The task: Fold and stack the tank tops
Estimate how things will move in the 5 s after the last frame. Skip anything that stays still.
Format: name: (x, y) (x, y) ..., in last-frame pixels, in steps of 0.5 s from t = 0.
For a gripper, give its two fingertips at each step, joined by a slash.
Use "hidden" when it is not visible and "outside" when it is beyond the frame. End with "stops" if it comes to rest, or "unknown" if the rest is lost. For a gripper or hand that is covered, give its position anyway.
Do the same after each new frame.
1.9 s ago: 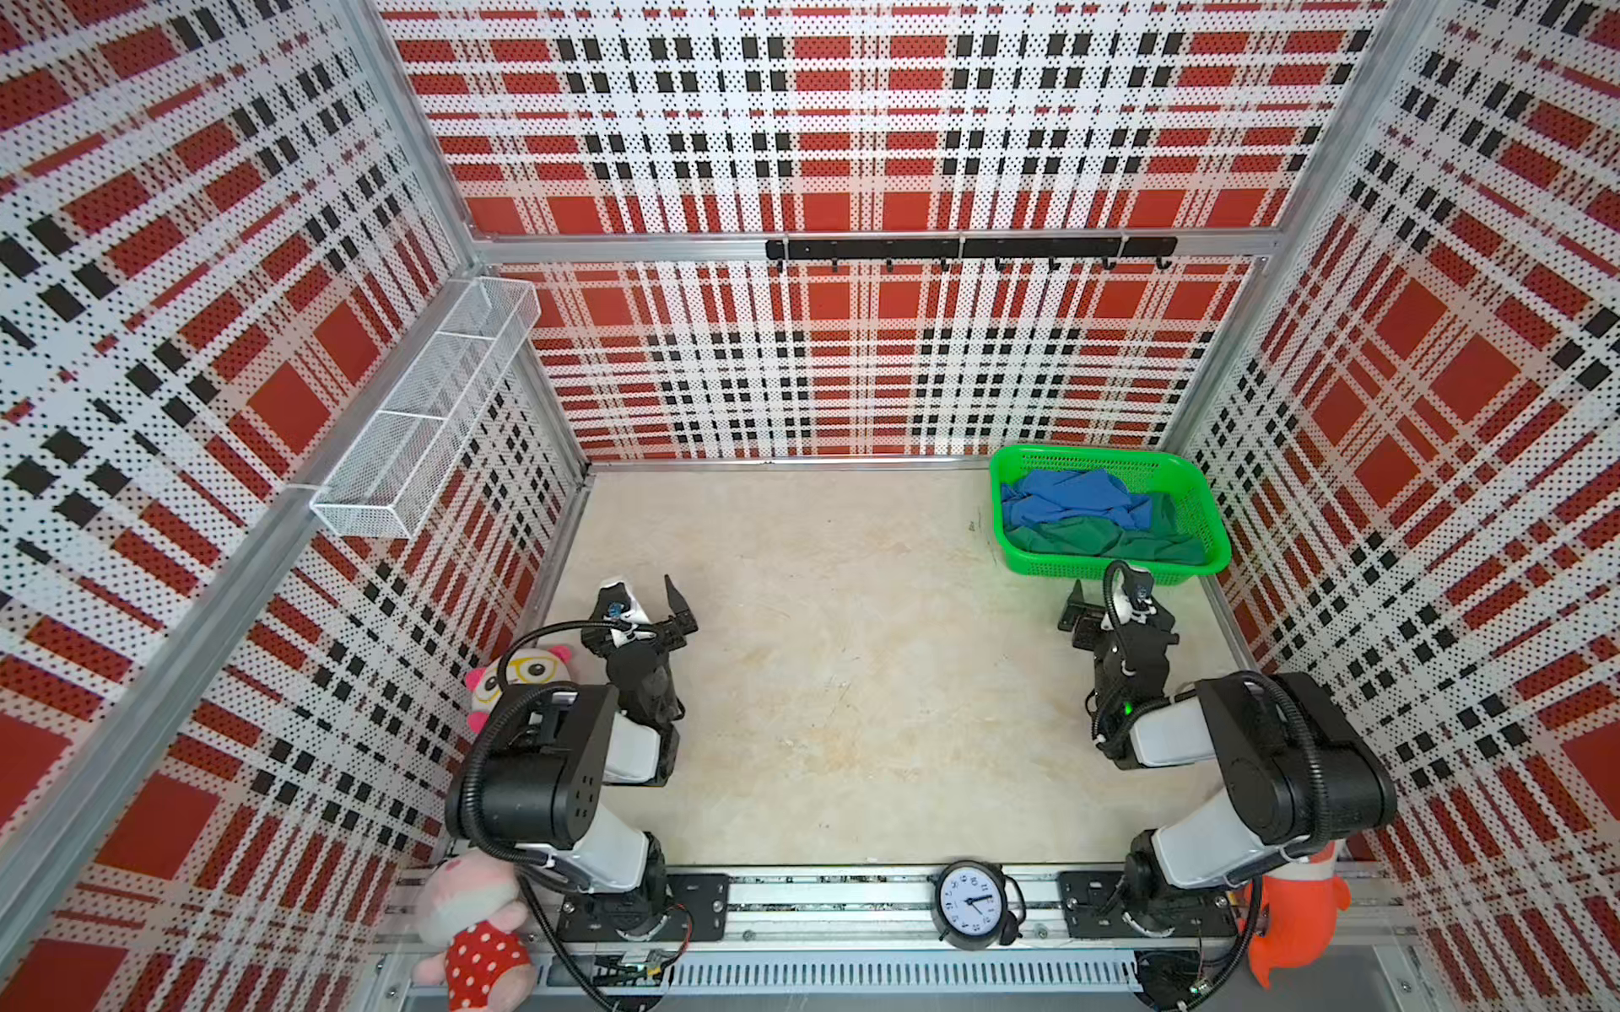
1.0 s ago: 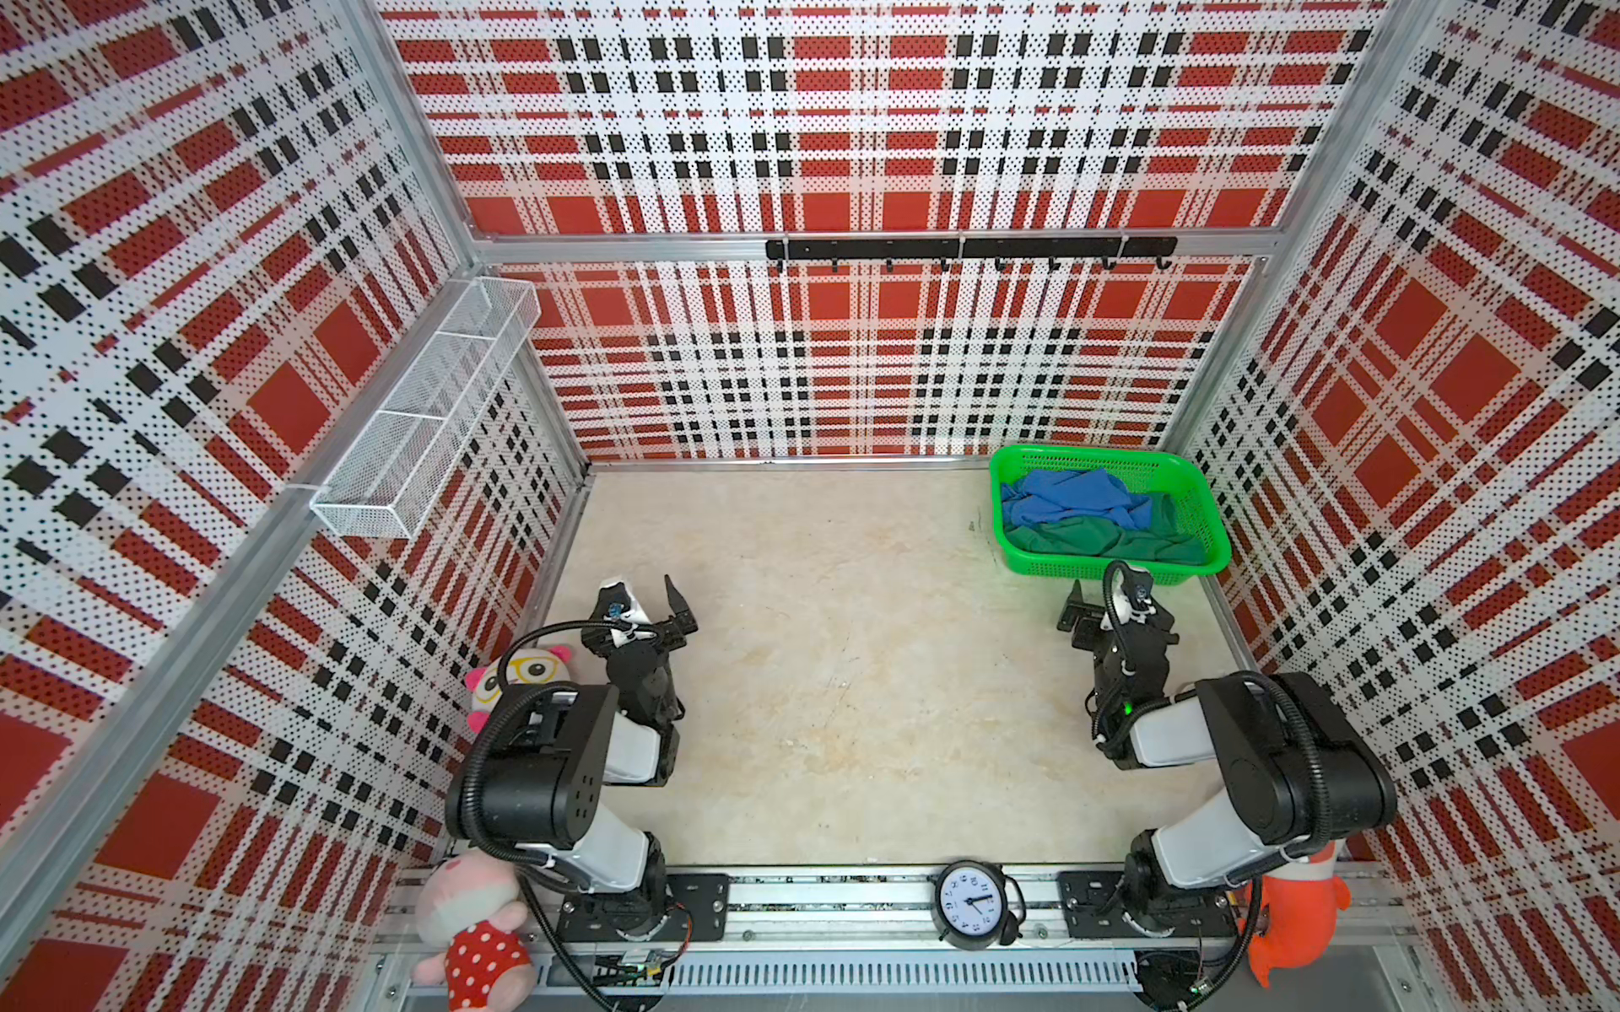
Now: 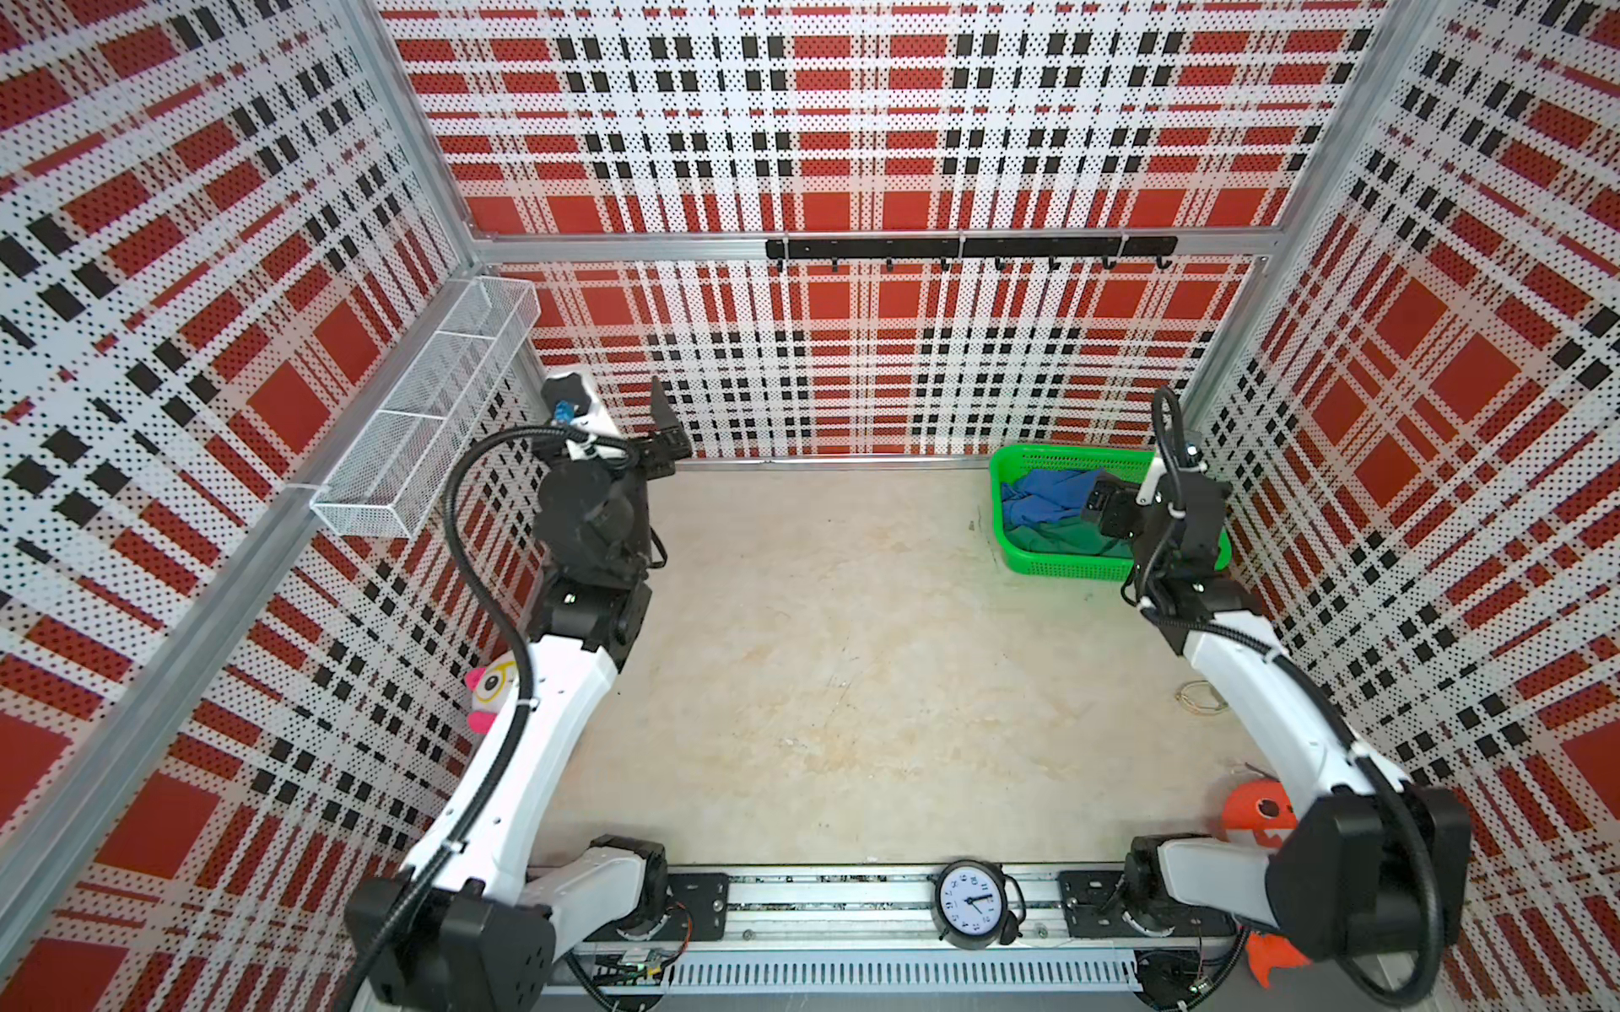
blue tank top: (1073, 501) (1073, 501) (1066, 501) (1025, 474) (983, 446) (878, 567) (883, 627) (883, 627) (881, 622) (825, 544) (858, 612)
robot's left gripper: (578, 402)/(661, 385) (682, 500)/(746, 501) (718, 512)/(782, 520) (711, 511)/(775, 519) (718, 513)/(781, 521) (703, 513)/(766, 514) (747, 518)/(796, 523) (832, 588)/(876, 598) (842, 576)/(843, 576) (737, 495)/(739, 495) (779, 534)/(804, 532)
robot's right gripper: (1102, 475)/(1175, 488) (1050, 493)/(1108, 503) (1058, 496)/(1071, 499) (1101, 450)/(1103, 450) (1063, 375)/(1065, 375) (916, 507)/(922, 506) (941, 572)/(966, 570) (925, 632)/(952, 633) (933, 611)/(935, 611) (950, 531)/(952, 531) (990, 593)/(1024, 594)

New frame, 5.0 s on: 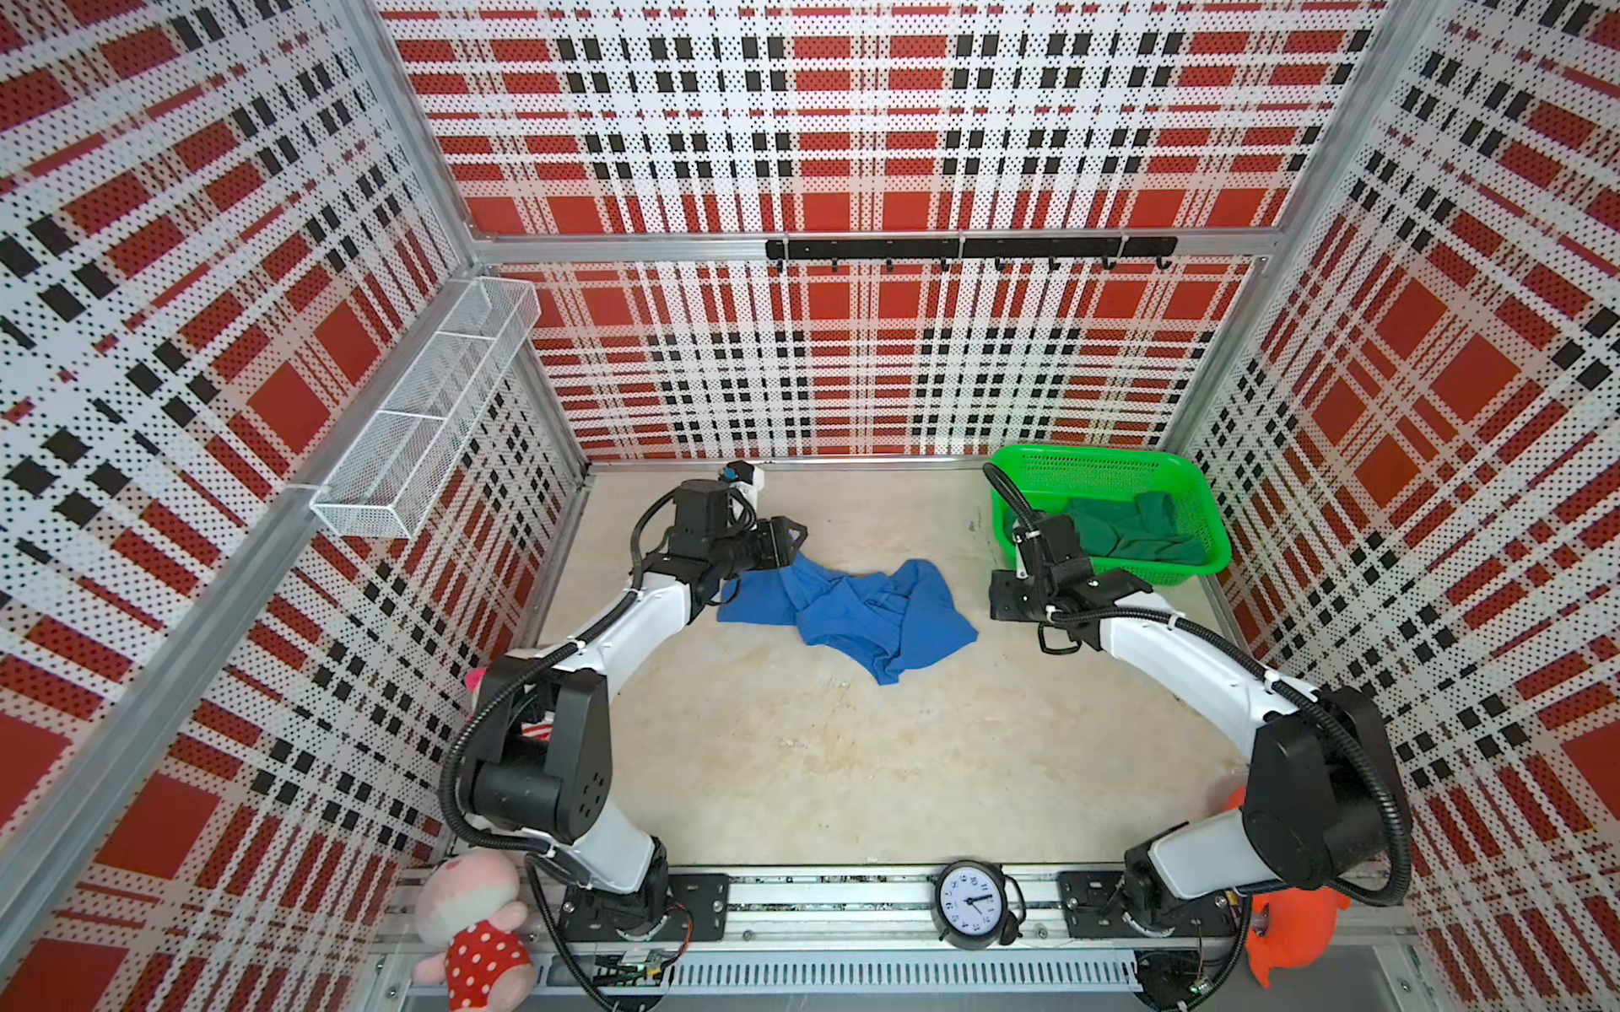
blue tank top: (858, 612) (841, 606) (838, 605) (846, 607) (852, 607) (857, 607) (844, 605) (853, 607) (862, 597) (808, 568) (837, 618)
robot's left gripper: (779, 534)/(804, 532) (719, 527)/(751, 520) (718, 551)/(754, 540) (729, 564)/(773, 544) (771, 569)/(771, 569) (842, 605)/(842, 605) (763, 628)/(794, 616) (761, 589)/(800, 572) (784, 604)/(786, 603) (733, 546)/(735, 546) (861, 676)/(884, 673)
robot's right gripper: (990, 593)/(1024, 594) (829, 643)/(856, 637) (854, 624)/(856, 624) (927, 593)/(932, 592) (912, 614)/(938, 612) (960, 613)/(983, 615) (898, 644)/(936, 646) (926, 641)/(928, 641) (946, 573)/(948, 573) (922, 414)/(924, 414) (914, 406)/(950, 406)

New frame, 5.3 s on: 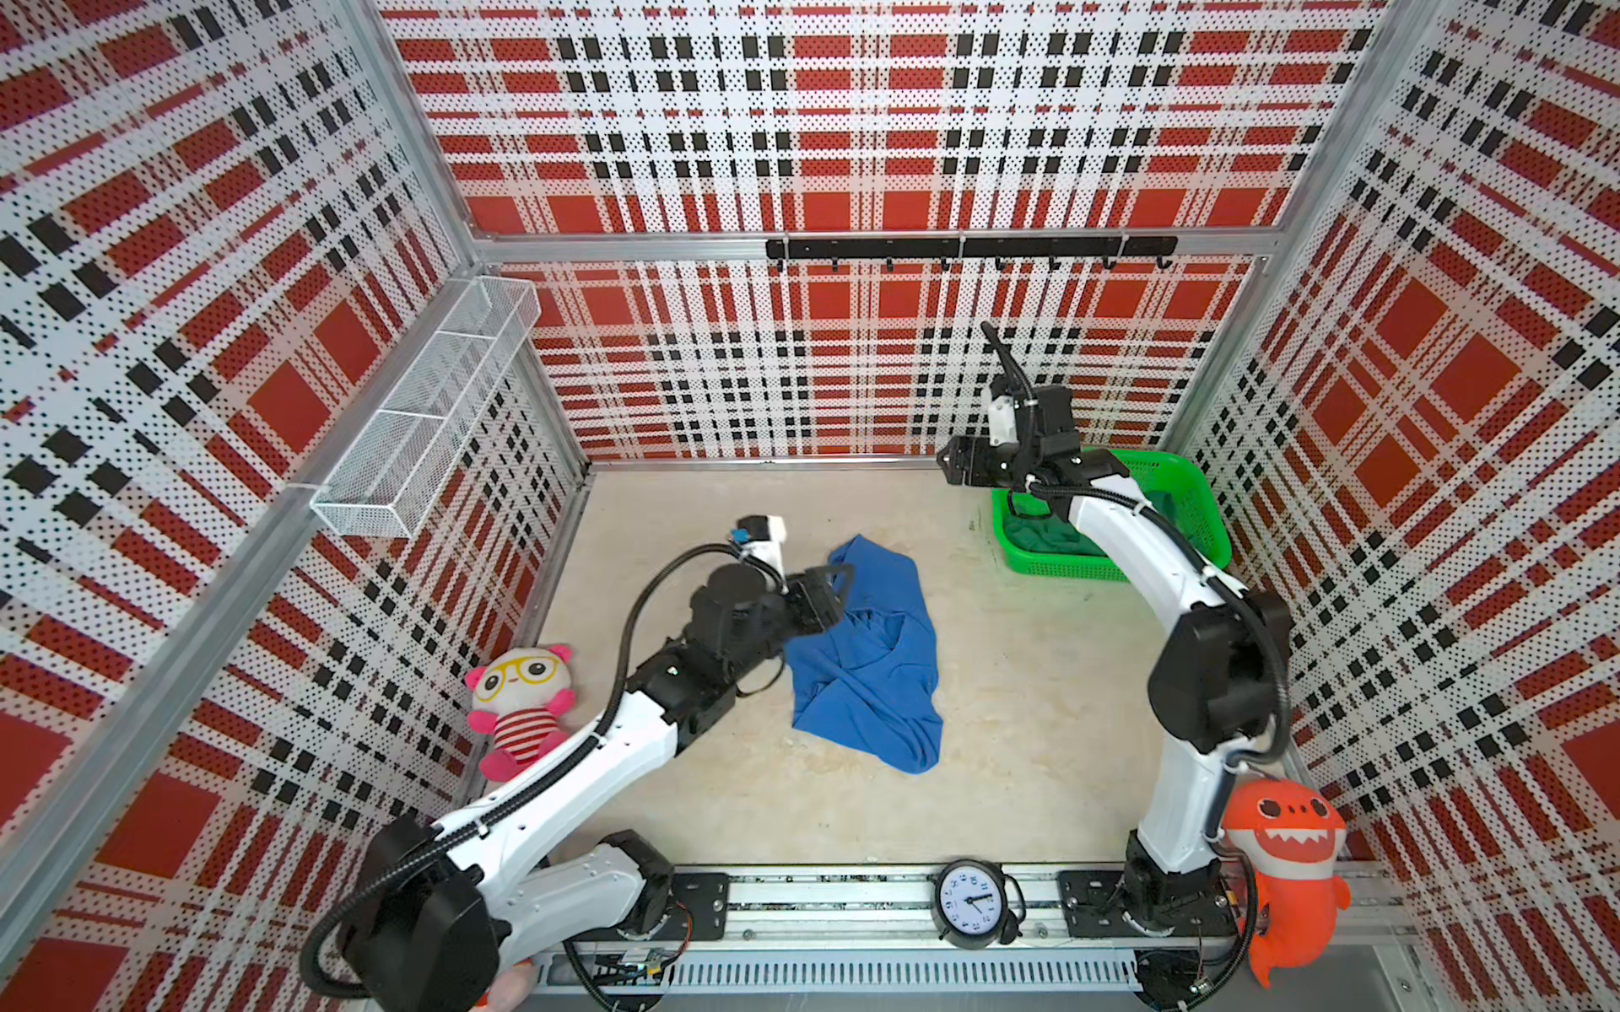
robot's left gripper: (825, 577)/(852, 571) (798, 626)/(824, 617) (808, 639)/(809, 639) (824, 687)/(825, 686) (828, 638)/(828, 638) (825, 638)/(826, 638) (823, 636)/(824, 635) (821, 636)/(822, 636) (811, 622)/(837, 614) (803, 651)/(819, 646) (784, 621)/(822, 616)
robot's right gripper: (937, 458)/(981, 460) (917, 650)/(942, 648) (922, 676)/(923, 676) (934, 556)/(945, 555) (887, 681)/(919, 675) (850, 707)/(878, 712) (863, 729)/(883, 733) (954, 722)/(956, 722) (1007, 717)/(1009, 718) (1035, 697)/(1038, 698) (1017, 693)/(1051, 701)

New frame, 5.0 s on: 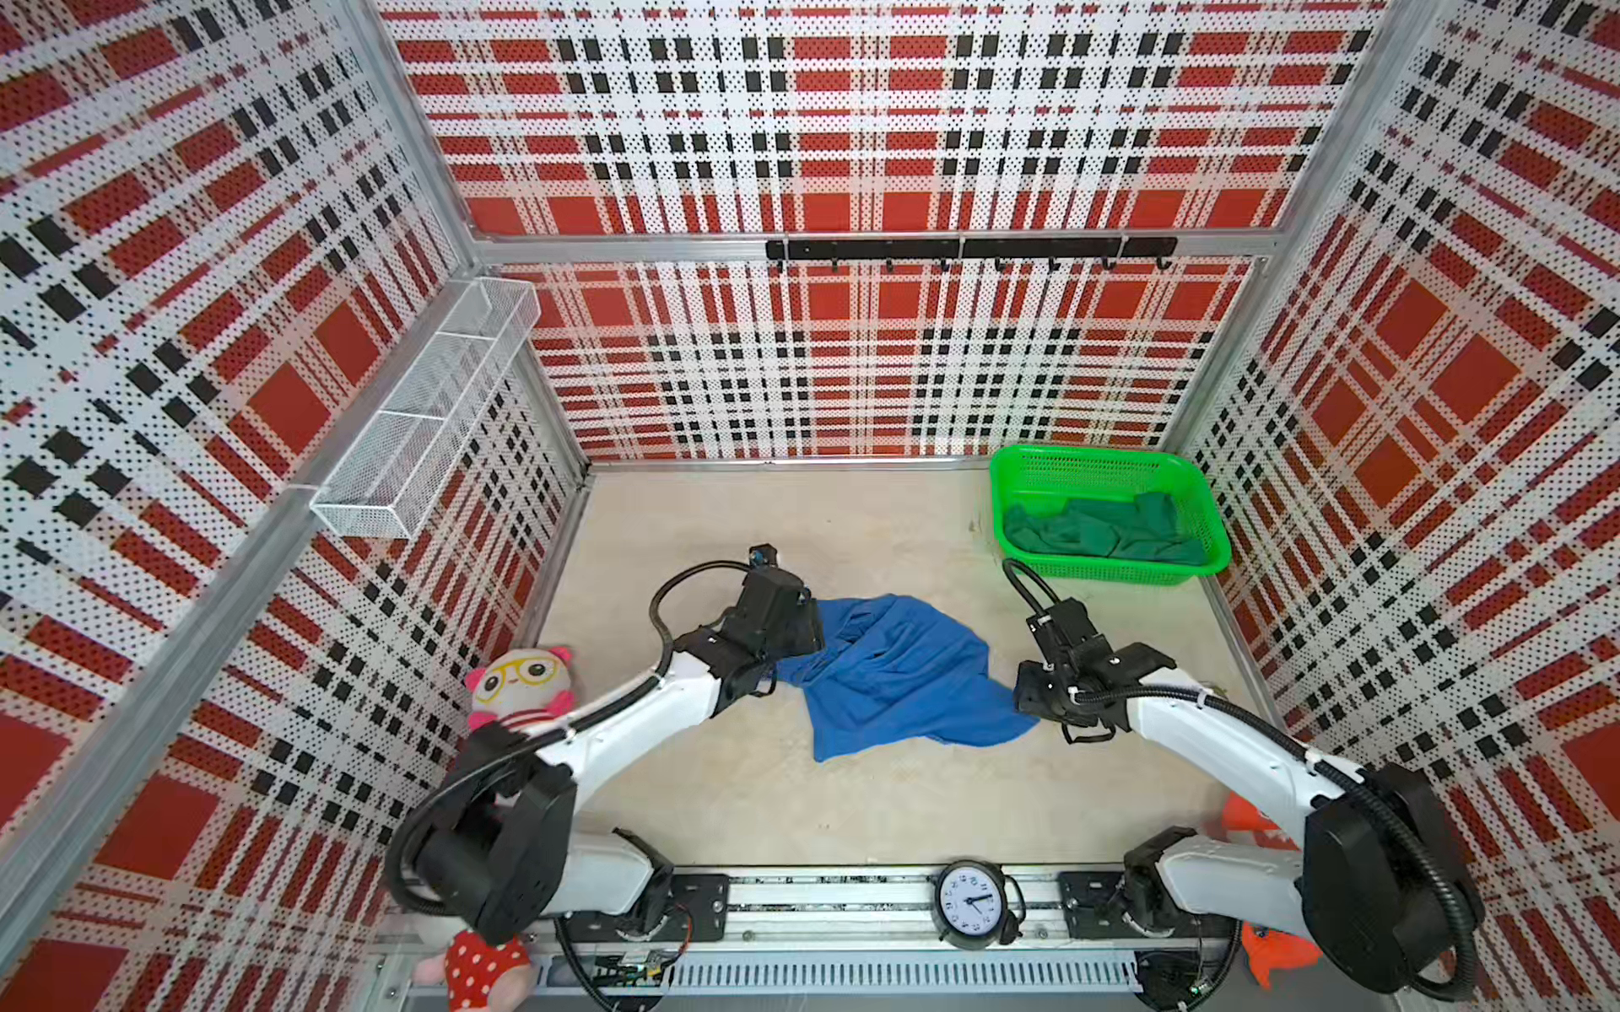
blue tank top: (891, 673) (891, 673) (891, 673) (892, 670) (896, 664) (876, 664) (830, 670) (856, 660) (879, 656) (858, 673) (858, 673)
robot's left gripper: (784, 621)/(822, 616) (865, 744)/(882, 745) (843, 756)/(874, 759) (852, 730)/(853, 730) (858, 692)/(859, 692) (788, 635)/(789, 634) (732, 687)/(733, 687) (771, 671)/(771, 670) (778, 667)/(778, 666) (755, 698)/(755, 697) (747, 701)/(747, 700)
robot's right gripper: (1017, 693)/(1051, 701) (1004, 677)/(1047, 684) (1004, 681)/(1047, 689) (1001, 682)/(1043, 690) (995, 693)/(1036, 700) (1001, 709)/(1023, 714) (927, 718)/(951, 720) (948, 666)/(950, 666) (956, 633)/(958, 632) (992, 684)/(1009, 682) (976, 683)/(999, 675)

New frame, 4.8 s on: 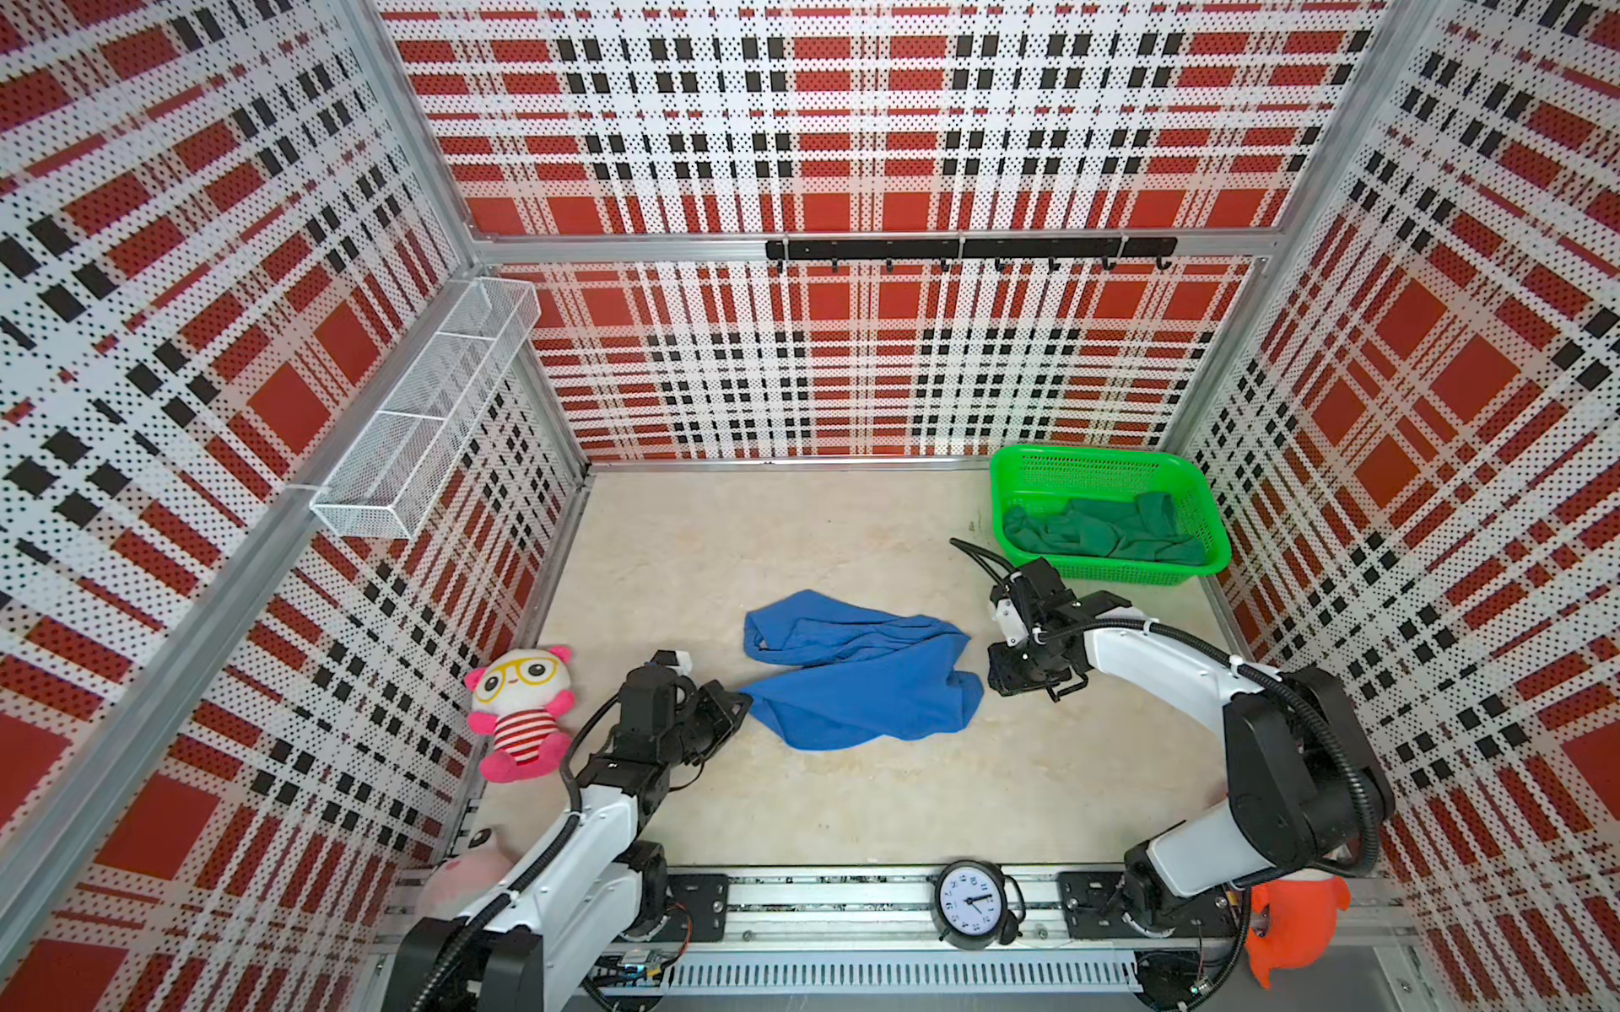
blue tank top: (858, 673) (858, 673) (858, 673) (860, 669) (820, 558) (809, 509) (795, 546) (787, 542) (774, 580) (783, 652) (790, 659)
robot's left gripper: (748, 700)/(749, 699) (745, 701)/(745, 701) (745, 702)/(746, 702) (744, 696)/(745, 695) (706, 443)/(706, 443) (638, 414)/(639, 414) (623, 431)/(623, 430) (604, 407)/(605, 406) (536, 450)/(537, 450) (659, 503)/(660, 503) (715, 487)/(716, 486)
robot's right gripper: (990, 683)/(1013, 679) (963, 687)/(983, 673) (957, 684)/(973, 673) (979, 680)/(981, 680) (978, 485)/(981, 485) (1044, 449)/(1047, 449) (1029, 474)/(1032, 474) (994, 462)/(997, 461) (988, 544)/(990, 543) (938, 547)/(940, 546) (912, 515)/(914, 516)

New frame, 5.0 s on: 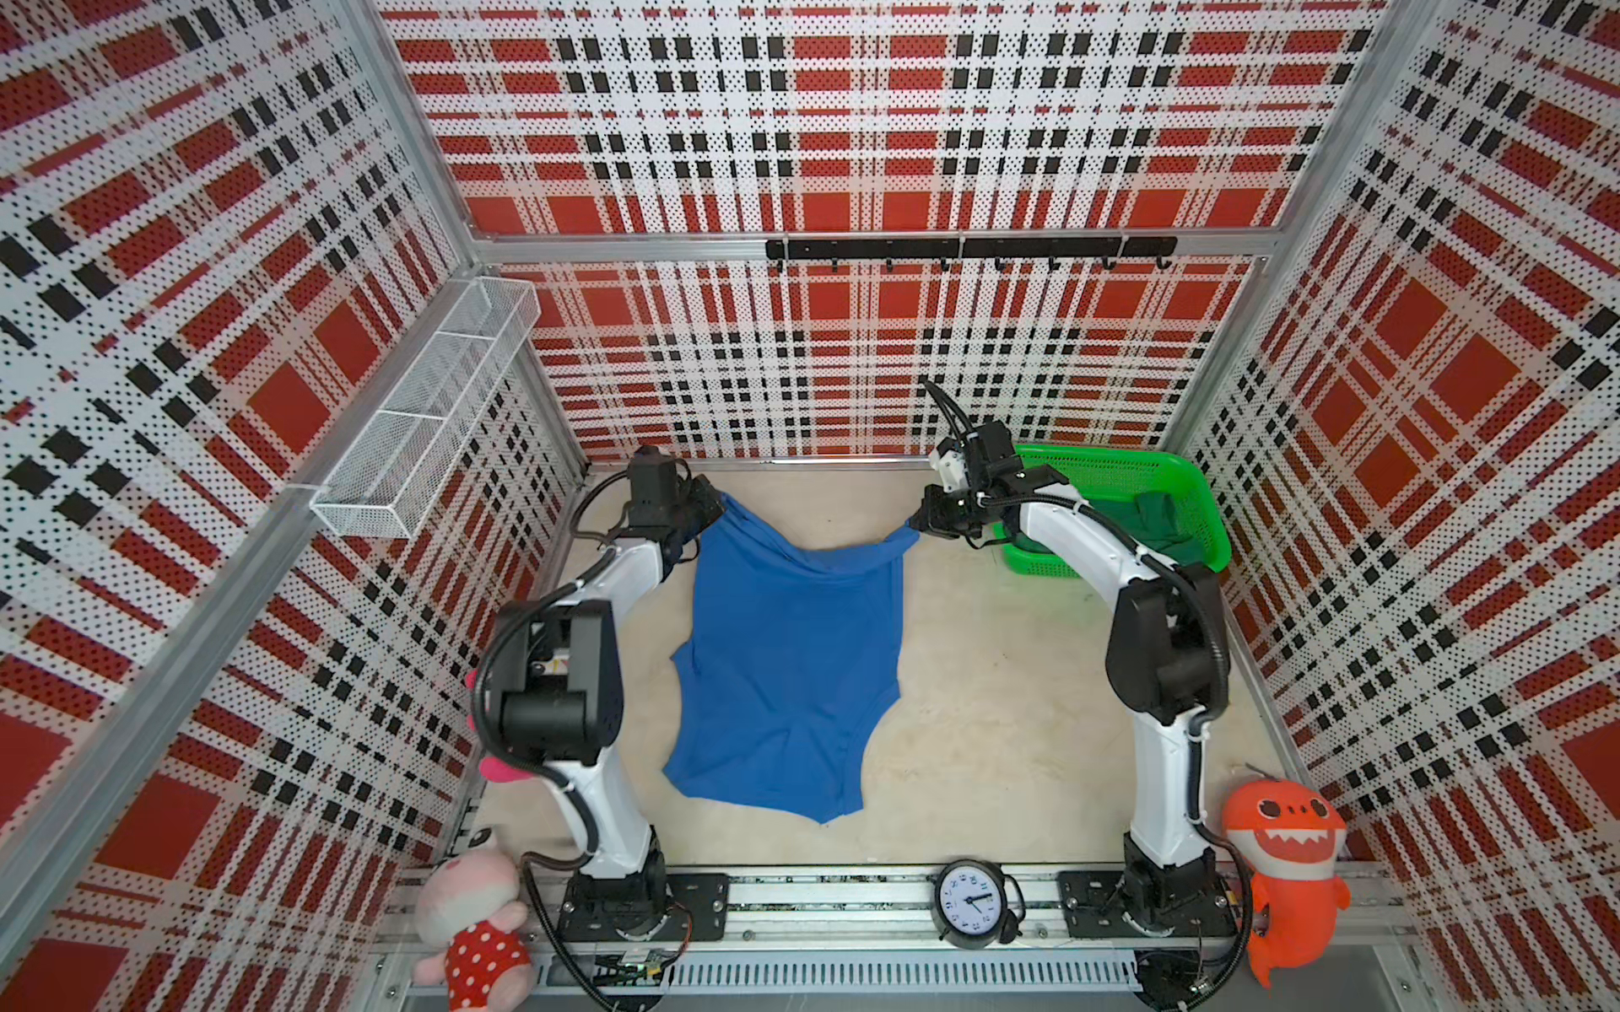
blue tank top: (790, 660) (790, 647) (790, 640) (780, 652) (789, 622) (796, 620) (812, 624) (871, 643) (869, 643) (847, 643) (825, 643)
robot's left gripper: (713, 494)/(714, 494) (687, 473)/(718, 450) (715, 585)/(741, 563) (738, 549)/(764, 531) (841, 508)/(868, 501) (784, 506)/(818, 502) (718, 650)/(738, 636) (695, 613)/(718, 602) (780, 614)/(803, 607) (758, 648)/(778, 639) (691, 638)/(713, 628)
robot's right gripper: (913, 521)/(915, 521) (910, 475)/(935, 485) (871, 589)/(880, 588) (871, 661)/(879, 661) (894, 686)/(920, 685) (918, 645)/(929, 643) (963, 664)/(971, 664) (1033, 699)/(1049, 701) (1020, 678)/(1042, 679) (1071, 677)/(1093, 683) (1014, 649)/(1041, 652)

